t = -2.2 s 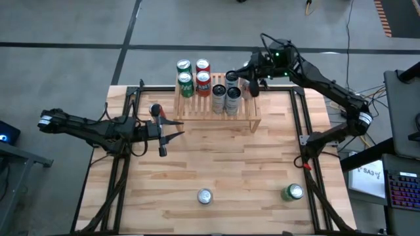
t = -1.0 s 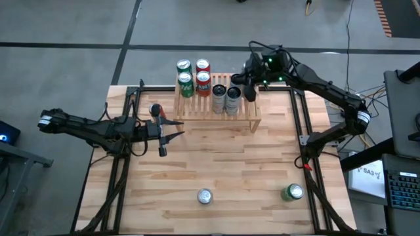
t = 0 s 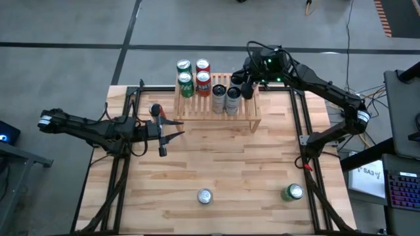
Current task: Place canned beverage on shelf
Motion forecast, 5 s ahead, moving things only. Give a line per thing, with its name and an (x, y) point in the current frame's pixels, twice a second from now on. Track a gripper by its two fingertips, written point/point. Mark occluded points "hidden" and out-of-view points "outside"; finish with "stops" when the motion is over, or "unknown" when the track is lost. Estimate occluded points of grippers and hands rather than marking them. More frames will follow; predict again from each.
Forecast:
robot's right gripper: (232, 75)/(232, 75) (230, 72)/(230, 72) (232, 75)/(232, 75) (230, 78)/(230, 78) (229, 81)/(229, 81) (230, 77)/(230, 77) (228, 79)/(228, 79) (227, 82)/(227, 82) (227, 79)/(227, 79) (244, 80)/(244, 80) (245, 79)/(245, 79)

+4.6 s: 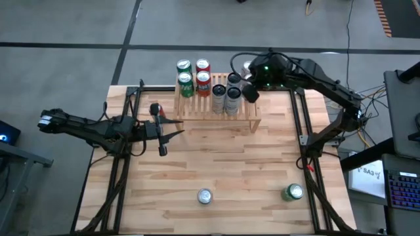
robot's left gripper: (183, 122)/(184, 129) (183, 122)/(184, 129) (183, 122)/(184, 129) (183, 122)/(184, 129) (184, 127)/(185, 134) (186, 141)/(185, 148) (183, 141)/(182, 148) (163, 123)/(165, 128) (158, 120)/(159, 122) (153, 110)/(153, 110) (150, 105)/(153, 109)
robot's right gripper: (247, 80)/(247, 80) (244, 78)/(244, 78) (241, 77)/(241, 77) (240, 75)/(240, 75) (235, 82)/(235, 82) (227, 124)/(227, 123) (223, 139)/(223, 139) stops

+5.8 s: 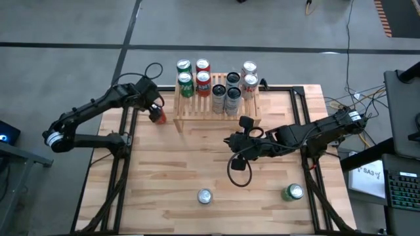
red soda can: (157, 114) (157, 114) (157, 114) (157, 114) (157, 113) (153, 109) (158, 114) (176, 115) (191, 111) (198, 108) (198, 105)
robot's left gripper: (150, 103)/(158, 113) (151, 101)/(159, 111) (152, 103)/(160, 112) (153, 105)/(161, 114) (153, 108)/(160, 116) (147, 100)/(155, 108) (149, 108)/(156, 117) (169, 106)/(175, 117) (186, 101)/(192, 114) (191, 98)/(197, 111) (191, 97)/(196, 110)

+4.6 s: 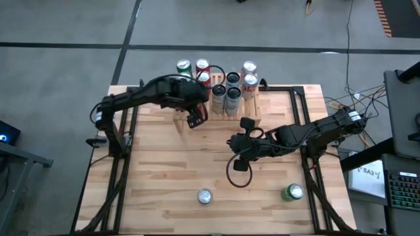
robot's left gripper: (192, 98)/(197, 111) (191, 96)/(196, 109) (195, 96)/(200, 109) (195, 96)/(200, 110) (195, 96)/(200, 110) (195, 96)/(199, 110) (195, 95)/(200, 111) (195, 93)/(200, 109) (195, 90)/(200, 106) (193, 85)/(197, 102) (190, 84)/(194, 103)
robot's right gripper: (227, 142)/(227, 142) (227, 142)/(227, 142) (228, 142)/(228, 142) (228, 142)/(228, 142) (228, 142)/(228, 142) (228, 142)/(228, 142) (228, 142)/(228, 142) (228, 142)/(228, 142) (227, 142)/(227, 142) (226, 142)/(226, 142) (217, 141)/(217, 141)

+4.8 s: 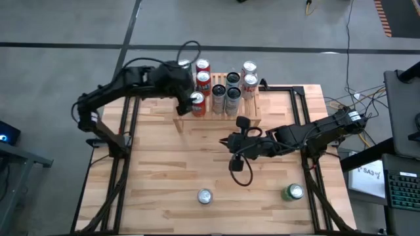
robot's left gripper: (189, 80)/(195, 98) (183, 94)/(186, 112) (179, 110)/(180, 127) (180, 106)/(185, 120) (184, 104)/(186, 107) (190, 104)/(190, 104) (192, 105)/(192, 105) (194, 108)/(195, 108) (197, 110)/(197, 110) (188, 105)/(188, 105) (175, 100)/(175, 100)
robot's right gripper: (220, 141)/(220, 141) (212, 137)/(212, 137) (205, 129)/(205, 129) (205, 125)/(205, 125) (207, 119)/(207, 119) (209, 118)/(209, 118) (209, 118)/(209, 118) (209, 118)/(209, 118) (208, 117)/(208, 117) (212, 109)/(212, 109) (220, 94)/(220, 94)

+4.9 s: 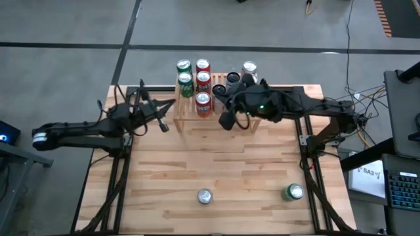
robot's left gripper: (176, 100)/(176, 100) (177, 100)/(177, 100) (186, 89)/(186, 89) (196, 83)/(196, 83) (200, 71)/(200, 71) (201, 75)/(201, 75) (203, 74)/(203, 74) (203, 75)/(203, 75) (201, 79)/(201, 79) stops
robot's right gripper: (216, 97)/(216, 97) (233, 91)/(233, 91) (242, 90)/(242, 90) (240, 96)/(240, 96) stops

